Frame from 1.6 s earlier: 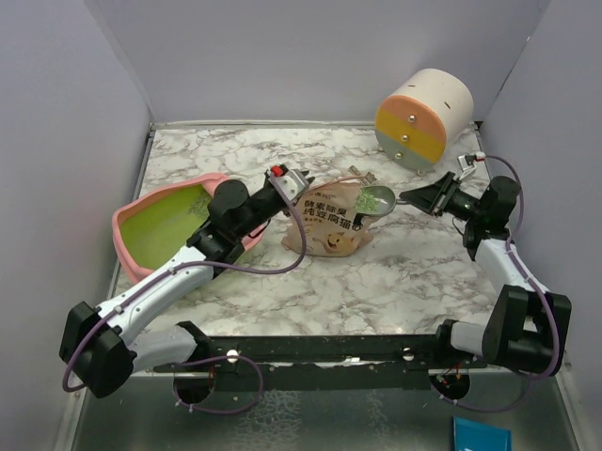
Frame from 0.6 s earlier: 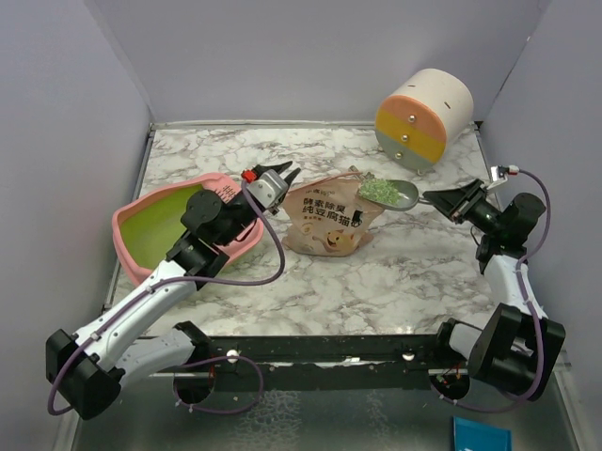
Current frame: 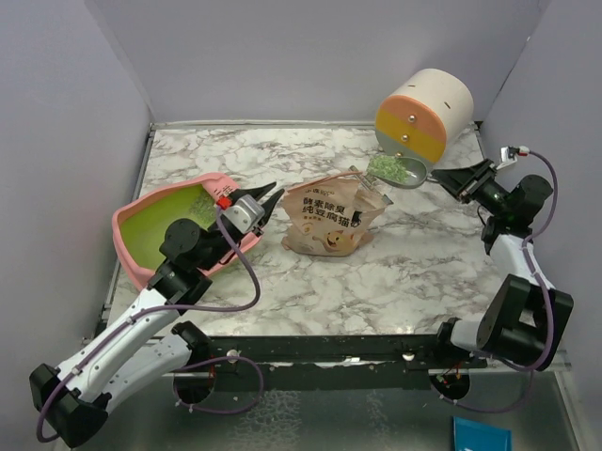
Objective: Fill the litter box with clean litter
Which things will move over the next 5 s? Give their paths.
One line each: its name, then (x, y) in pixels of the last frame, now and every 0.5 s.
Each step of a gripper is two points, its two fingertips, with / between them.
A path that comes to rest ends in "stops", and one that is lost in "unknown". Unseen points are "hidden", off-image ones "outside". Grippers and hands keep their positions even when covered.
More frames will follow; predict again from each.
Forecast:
metal scoop: (412, 172) (362, 161) (312, 151) (258, 150) (212, 173) (196, 193) (197, 187) (190, 163) hidden hidden (412, 117)
scoopful of green litter: (388, 168) (339, 161) (291, 153) (238, 156) (196, 183) (184, 206) (189, 205) (186, 211) (185, 227) (181, 231) (181, 231)
robot's left gripper: (279, 183)/(284, 188) (270, 193)/(275, 199) (256, 200)/(262, 205) (247, 209)/(253, 214) (240, 218)/(246, 222) (229, 225)/(235, 228) (226, 225)/(232, 229) (225, 226)/(230, 229) (226, 225)/(232, 229) (239, 218)/(246, 223) (274, 183)/(290, 202)
robot's right gripper: (434, 171)/(434, 174) (409, 150)/(409, 152) (344, 137)/(345, 140) (268, 136)/(270, 137) (222, 161)/(224, 160) (200, 184)/(204, 180) (199, 180)/(204, 174) (191, 163)/(196, 155) (195, 165)/(199, 157) (221, 146)/(227, 139) (408, 84)/(416, 83)

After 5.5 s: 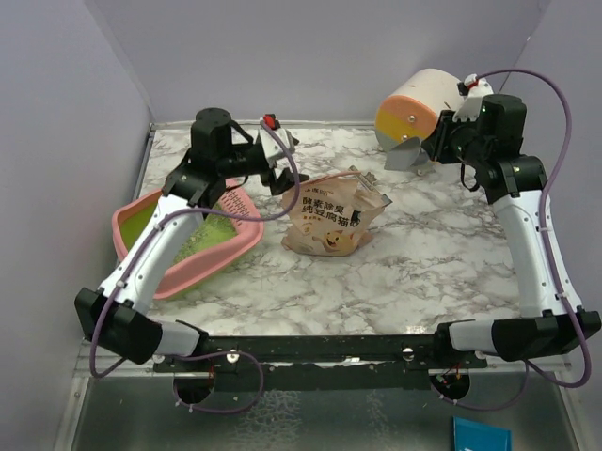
metal scoop: (417, 151) (410, 158) (403, 170) (393, 191) (383, 200) (373, 207) hidden hidden hidden hidden hidden
robot's left gripper: (302, 144)/(310, 176) (312, 181)/(312, 205) (307, 192)/(311, 210) (309, 190)/(312, 198) (314, 203)/(314, 203) (314, 210)/(314, 211) (316, 215)/(316, 216) stops
robot's right gripper: (422, 143)/(431, 142) (420, 149)/(428, 148) (414, 160)/(421, 158) (404, 179)/(411, 178) (386, 189)/(392, 187) (372, 197)/(378, 195) (363, 208)/(370, 206) (352, 210)/(359, 208) (342, 211)/(348, 209) (342, 212)/(346, 211) (353, 214)/(356, 214)

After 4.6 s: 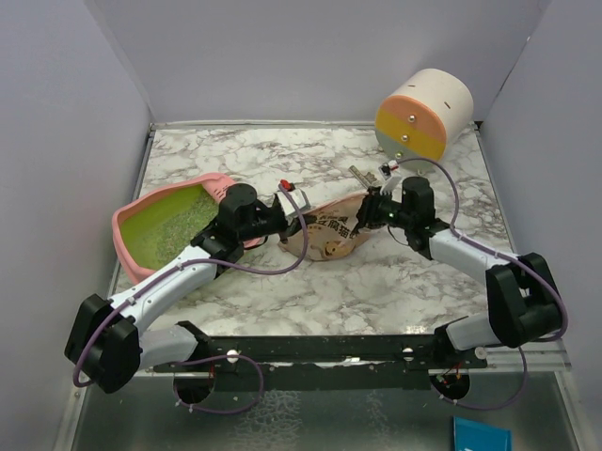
metal scoop: hidden hidden (384, 211) (388, 205) (392, 197) (395, 195) (400, 194) (408, 195) (413, 183) (390, 150) (312, 130)
scoopful of green litter: hidden hidden hidden hidden (368, 203) (371, 199) (375, 195) (380, 194) (385, 180) (364, 153) (289, 142)
robot's left gripper: (317, 217)/(317, 217) (317, 217)/(317, 218) (317, 216)/(317, 216) (318, 214)/(318, 214) (317, 212)/(318, 214) (315, 197)/(319, 205) (318, 184)/(322, 193) (315, 176)/(320, 184) (301, 180)/(306, 189) (291, 205)/(295, 214) (276, 224)/(280, 232)
robot's right gripper: (343, 214)/(348, 214) (358, 211)/(361, 212) (382, 203)/(384, 205) (393, 196)/(394, 198) (403, 180)/(404, 181) (403, 180)/(404, 181) (421, 180)/(421, 181) (429, 186)/(428, 187) (436, 170)/(435, 171) (421, 130)/(421, 130) (321, 105)/(321, 104)

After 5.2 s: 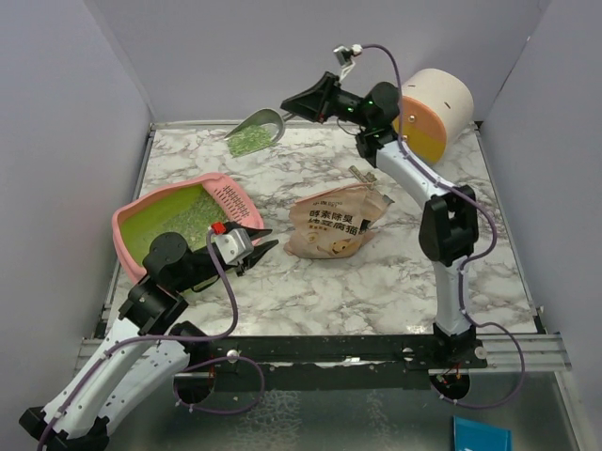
metal scoop: (271, 125) (215, 162) (183, 181) (202, 166) (266, 127) (392, 81) (404, 145) (395, 124) (384, 119) (383, 124) (381, 128)
scoopful of green litter: (249, 141) (200, 177) (172, 203) (168, 220) (174, 229) stops
robot's left gripper: (276, 232)/(280, 240) (277, 236)/(281, 244) (277, 242)/(281, 249) (276, 240)/(282, 252) (274, 228)/(286, 248) (289, 187)/(303, 207) (318, 170)/(327, 193) (289, 118)/(303, 136) (306, 126)/(304, 136) (328, 139)/(326, 146) (327, 142)/(328, 148)
robot's right gripper: (280, 105)/(280, 104) (206, 142)/(208, 139) (177, 178)/(180, 172) (169, 164)/(173, 155) (205, 151)/(210, 143) (398, 68)/(406, 66) (415, 129)/(422, 128) (414, 105)/(421, 102) (398, 107)/(402, 100) (397, 112)/(401, 105) (399, 113)/(402, 106)

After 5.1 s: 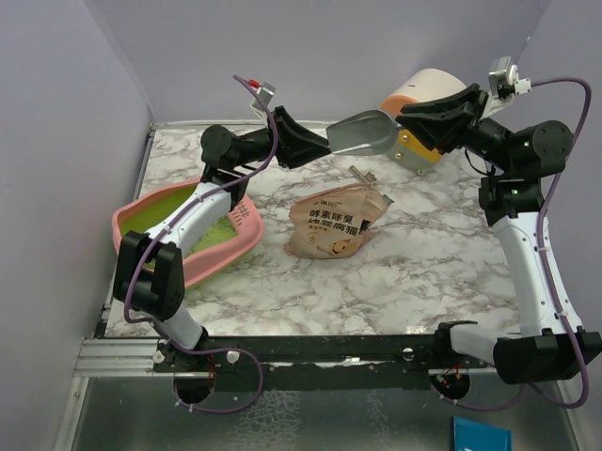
metal scoop: (381, 129) (382, 131) (372, 134) (362, 133) (361, 132) (363, 132) (365, 132) (366, 132) (355, 137) (357, 141) (360, 144)
robot's left gripper: (329, 141)/(330, 147) (341, 137)/(341, 137) (333, 141)/(333, 141) (323, 138)/(323, 138) (322, 138)/(322, 138) (325, 140)/(325, 140) (328, 142)/(328, 142) (329, 142)/(329, 142) (314, 143)/(314, 143) (315, 145)/(315, 145) (323, 150)/(323, 150)
robot's right gripper: (399, 114)/(403, 106) (398, 116)/(402, 109) (390, 110)/(397, 96) (381, 134)/(385, 124) (381, 134)/(385, 124) (381, 133)/(384, 125) (380, 131)/(383, 124) (380, 128)/(386, 118) (379, 138)/(384, 129) (378, 142)/(382, 132) (377, 142)/(381, 134)

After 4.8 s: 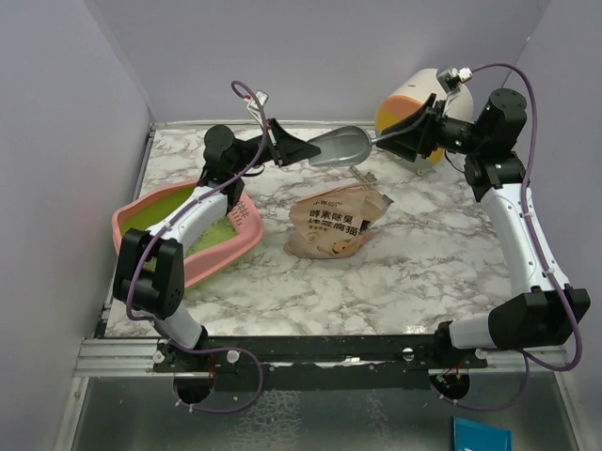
metal scoop: (359, 144) (361, 144) (362, 145) (362, 146) (381, 135) (414, 149) (409, 178) (400, 195) (391, 196) (381, 199) (371, 207)
robot's left gripper: (320, 148)/(320, 148) (324, 148)/(324, 148) (324, 148)/(324, 148) (323, 151)/(324, 151) (295, 154)/(303, 162) (321, 181)/(327, 193) (318, 184)/(324, 197) (318, 184)/(324, 198) (324, 200)/(325, 202) (323, 196)/(323, 196) (327, 199)/(327, 200)
robot's right gripper: (377, 142)/(381, 133) (377, 142)/(381, 135) (378, 141)/(380, 136) (376, 141)/(379, 137) (398, 129)/(404, 127) (434, 140)/(442, 139) (421, 169)/(429, 167) (408, 189)/(415, 187) (400, 187)/(407, 185) (385, 187)/(392, 185) (371, 202)/(377, 199)

